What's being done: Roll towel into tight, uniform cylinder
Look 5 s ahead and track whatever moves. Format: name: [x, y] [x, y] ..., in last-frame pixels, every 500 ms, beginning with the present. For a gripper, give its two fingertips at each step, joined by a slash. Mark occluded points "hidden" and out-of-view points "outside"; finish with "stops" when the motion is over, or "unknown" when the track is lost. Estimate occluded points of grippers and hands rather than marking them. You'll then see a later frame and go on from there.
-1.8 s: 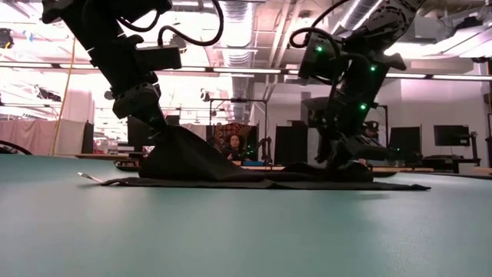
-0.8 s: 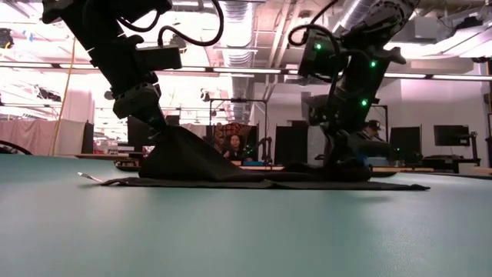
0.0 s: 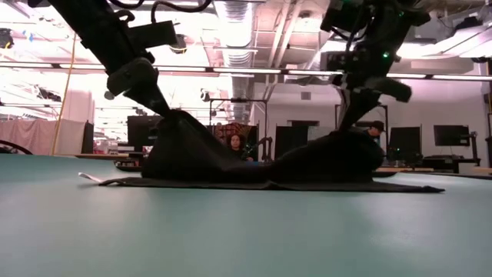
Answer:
black towel: [258, 162] [250, 165] [244, 167] [244, 167] [244, 167] [244, 167] [256, 163] [258, 158] [261, 155] [265, 155] [269, 156]
robot's left gripper: [173, 114]/[173, 114] [172, 114]/[172, 114] [172, 114]/[172, 114] [171, 115]/[171, 115] [171, 115]/[171, 115] [171, 115]/[171, 115] [173, 113]/[173, 113] [171, 107]/[171, 107] [163, 100]/[163, 100] [161, 91]/[161, 91] [158, 106]/[158, 106]
robot's right gripper: [337, 141]/[337, 141] [335, 146]/[334, 145] [342, 151]/[335, 147] [358, 185]/[347, 175] [350, 185]/[342, 177] [344, 179]/[343, 178] [349, 148]/[349, 148] [373, 153]/[373, 153] [376, 142]/[376, 142] [373, 125]/[373, 125] [377, 124]/[377, 124]

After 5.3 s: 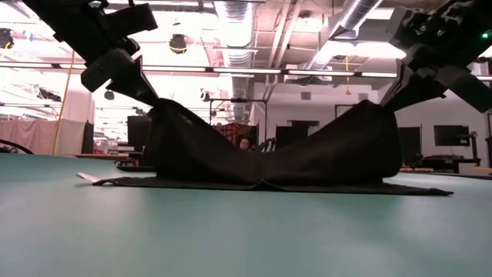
black towel: [271, 155] [274, 155] [275, 153] [275, 154] [273, 157] [271, 166] [272, 179] stops
robot's left gripper: [163, 102]/[163, 102] [164, 101]/[164, 101] [171, 95]/[171, 95] [168, 98]/[168, 98] [154, 110]/[154, 110] [126, 120]/[126, 120] [139, 142]/[134, 144] [148, 100]/[142, 101] [144, 128]/[138, 131] [168, 120]/[167, 123] [157, 134]/[155, 134]
robot's right gripper: [376, 121]/[376, 121] [381, 119]/[381, 119] [381, 117]/[381, 117] [383, 118]/[383, 118] [410, 127]/[408, 125] [435, 139]/[420, 133] [426, 138]/[408, 132] [414, 134]/[395, 128] [433, 149]/[409, 142] [393, 153]/[380, 145] [386, 157]/[376, 148]

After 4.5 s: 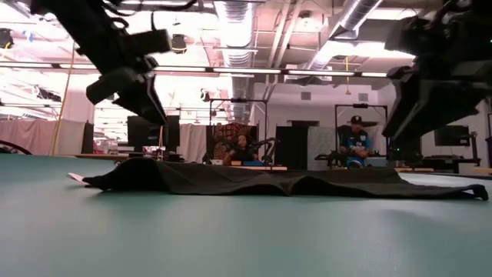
robot's left gripper: [168, 120]/[167, 123] [157, 134]/[155, 134] [146, 151]/[147, 152] [147, 157]/[152, 157] [147, 160]/[153, 159] [148, 164]/[155, 163] [146, 166]/[153, 165] [148, 166]/[153, 165] [165, 150]/[165, 150] [166, 139]/[166, 139] [152, 141]/[153, 141]
robot's right gripper: [393, 153]/[380, 145] [386, 157]/[376, 148] [394, 176]/[383, 166] [395, 179]/[384, 168] [395, 178]/[384, 168] [395, 179]/[384, 169] [397, 179]/[385, 170] [399, 181]/[387, 171] [399, 181]/[387, 171] [403, 181]/[390, 172] [404, 181]/[391, 172]

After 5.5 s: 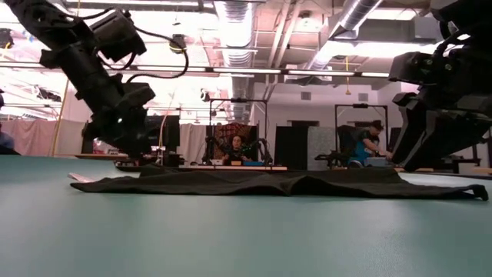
black towel: [274, 183] [274, 183] [274, 183] [269, 181] [250, 174] [241, 173] [236, 173] [234, 172] [234, 172] [231, 172] [234, 168]
robot's left gripper: [141, 157]/[150, 152] [141, 165]/[151, 160] [152, 177]/[162, 170] [166, 152]/[167, 151] [165, 133]/[165, 133] [163, 131]/[163, 131] [163, 131]/[163, 131] [161, 132]/[161, 132] [161, 132]/[161, 132] [161, 132]/[161, 132] [166, 124]/[166, 124]
robot's right gripper: [403, 181]/[390, 171] [402, 180]/[390, 171] [403, 180]/[390, 171] [402, 180]/[391, 172] [402, 180]/[392, 172] [383, 168]/[376, 159] [346, 169]/[345, 159] [344, 177]/[341, 171] [345, 178]/[342, 173] [347, 192]/[345, 189] [339, 170]/[339, 170]

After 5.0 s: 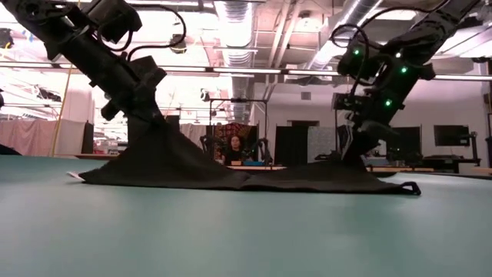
black towel: [234, 168] [249, 150] [250, 151] [252, 152] [253, 154] [255, 158] [273, 171] [274, 174] [270, 176] stops
robot's left gripper: [166, 124]/[166, 124] [161, 106]/[161, 106] [155, 111]/[155, 111] [168, 119]/[168, 119] [178, 110]/[178, 110] [177, 111]/[179, 111] [165, 120]/[172, 121] [180, 132]/[186, 131] [201, 141]/[208, 140] [214, 135]/[220, 135] [213, 138]/[218, 138]
robot's right gripper: [339, 170]/[339, 170] [347, 137]/[347, 137] [348, 131]/[348, 131] [345, 147]/[345, 147] [333, 122]/[333, 122] [335, 139]/[335, 139] [336, 157]/[336, 157] [341, 168]/[341, 167] [330, 150]/[335, 146] [329, 166]/[330, 162] [335, 182]/[335, 177]

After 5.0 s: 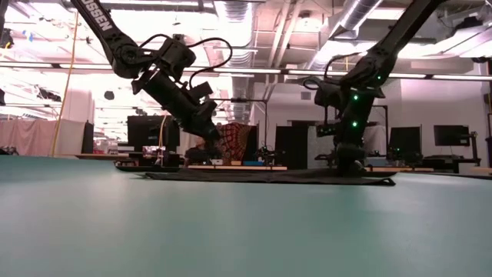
black towel: [270, 177] [285, 178] [294, 180] [272, 181] [271, 182] [283, 182] stops
robot's left gripper: [213, 138]/[218, 138] [223, 148]/[226, 145] [237, 133]/[238, 131] [220, 129]/[222, 127] [204, 115]/[204, 114] [192, 130]/[193, 130] [223, 90]/[224, 89] [228, 96]/[230, 94] stops
robot's right gripper: [335, 182]/[335, 177] [351, 178]/[351, 178] [379, 197]/[379, 197] [298, 172]/[298, 172] [345, 189]/[350, 187] [369, 160]/[373, 154] [398, 165]/[379, 155] [392, 179]/[374, 170] [372, 168]/[369, 166] [368, 175]/[369, 175] [363, 175]/[364, 175]

